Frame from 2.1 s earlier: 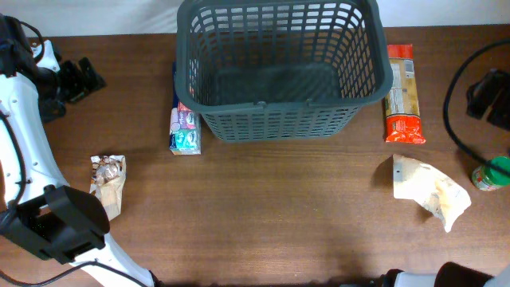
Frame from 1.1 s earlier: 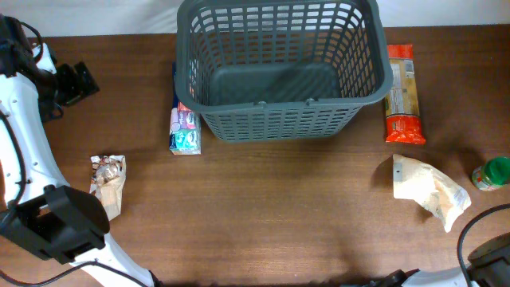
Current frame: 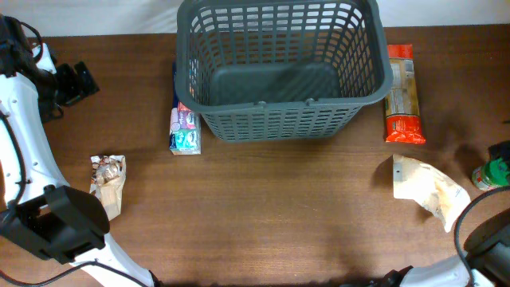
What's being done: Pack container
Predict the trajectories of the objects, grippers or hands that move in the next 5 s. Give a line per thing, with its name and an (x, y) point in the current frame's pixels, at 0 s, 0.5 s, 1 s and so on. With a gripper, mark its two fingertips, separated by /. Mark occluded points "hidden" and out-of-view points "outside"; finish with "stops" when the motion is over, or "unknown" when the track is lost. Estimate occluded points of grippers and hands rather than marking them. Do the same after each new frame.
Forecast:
robot's right gripper: (496, 164)/outside (493, 165)/outside (508, 141)/outside (503, 149)/outside (499, 151)/outside (491, 156)/outside (487, 159)/(506, 193) (484, 160)/(503, 193) (484, 158)/(503, 190) (481, 158)/(501, 190) (479, 159)/(499, 191)

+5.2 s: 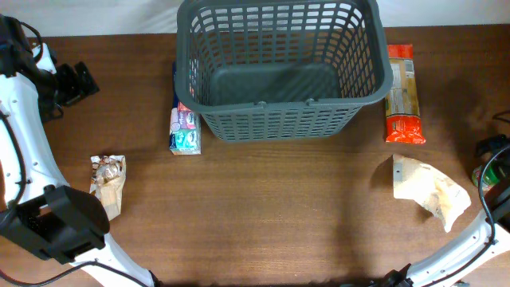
green-lidded jar: (492, 174) hidden hidden hidden (416, 23) (337, 41) (326, 72) (321, 90) hidden hidden hidden
robot's right gripper: (479, 159)/(499, 191) (481, 166)/(493, 186) (482, 166)/(495, 187) outside (367, 4)/(393, 5) (311, 38)/(338, 32) (308, 72)/(331, 66) (304, 89)/(326, 84) (303, 95)/(324, 91) (303, 103)/(324, 98) (297, 105)/(330, 98)

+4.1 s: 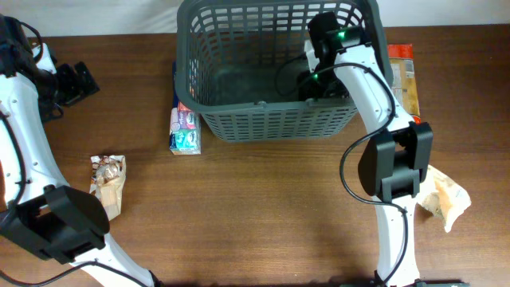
robot's right gripper: (303, 99)/(324, 94) (302, 103)/(324, 98) (298, 107)/(331, 100) (324, 33)/(370, 25) (489, 17)/outside (481, 40)/outside (431, 87)/(473, 91) (404, 96)/(442, 97) (389, 107)/(423, 109) (387, 111)/(422, 113) (387, 118)/(422, 119)

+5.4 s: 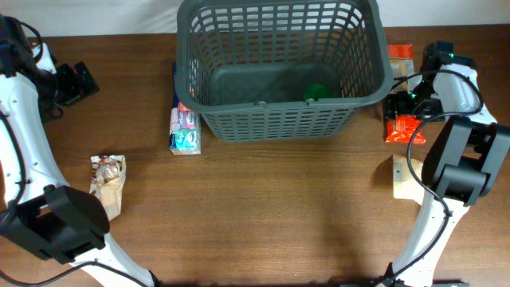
orange spaghetti packet: (402, 94) (402, 94) (402, 94) (403, 91) (408, 82) (431, 55) (441, 20) (391, 10) (344, 4) (311, 18) (285, 31)
robot's right gripper: (387, 119)/(422, 120) (388, 120)/(422, 120) (386, 123)/(419, 123) (392, 124)/(412, 124) (404, 118)/(406, 118) (428, 80)/(430, 80) (458, 30)/(460, 30) outside (339, 13)/(342, 12) (334, 45)/(335, 44) (327, 61)/(328, 59)

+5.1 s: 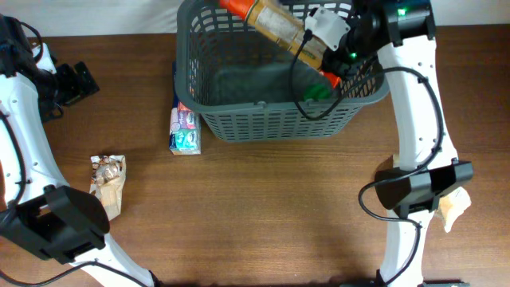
green-lidded jar: (316, 97) hidden hidden (324, 87) stops
orange spaghetti packet: (280, 33) (277, 77) (276, 96) (273, 102) stops
robot's right gripper: (327, 64)/(328, 63) (324, 91)/(324, 90) (317, 97)/(320, 78) (302, 77)/(314, 39) outside (484, 26)/outside outside outside (479, 162)/(475, 203) (460, 177)/(447, 210) (460, 177)/(443, 209)

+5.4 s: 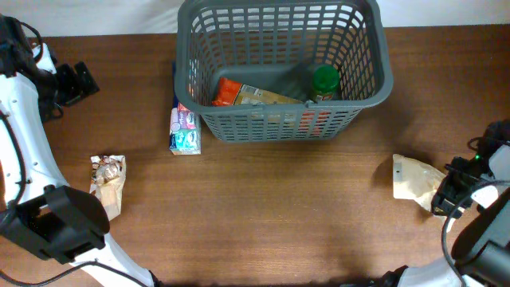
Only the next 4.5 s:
plain cream pouch: (430, 189) (429, 190) (429, 193) (429, 198) (431, 188) (444, 165) (464, 114) (446, 72) (390, 64) (335, 56)
robot's right gripper: (448, 182)/(434, 212) (441, 182)/(430, 211) (444, 187)/(437, 215) (440, 202)/(439, 206) (439, 203)/(439, 203) (457, 159)/(457, 159) (479, 97)/(479, 97) (456, 28)/(456, 28) outside (310, 19)/(312, 19)

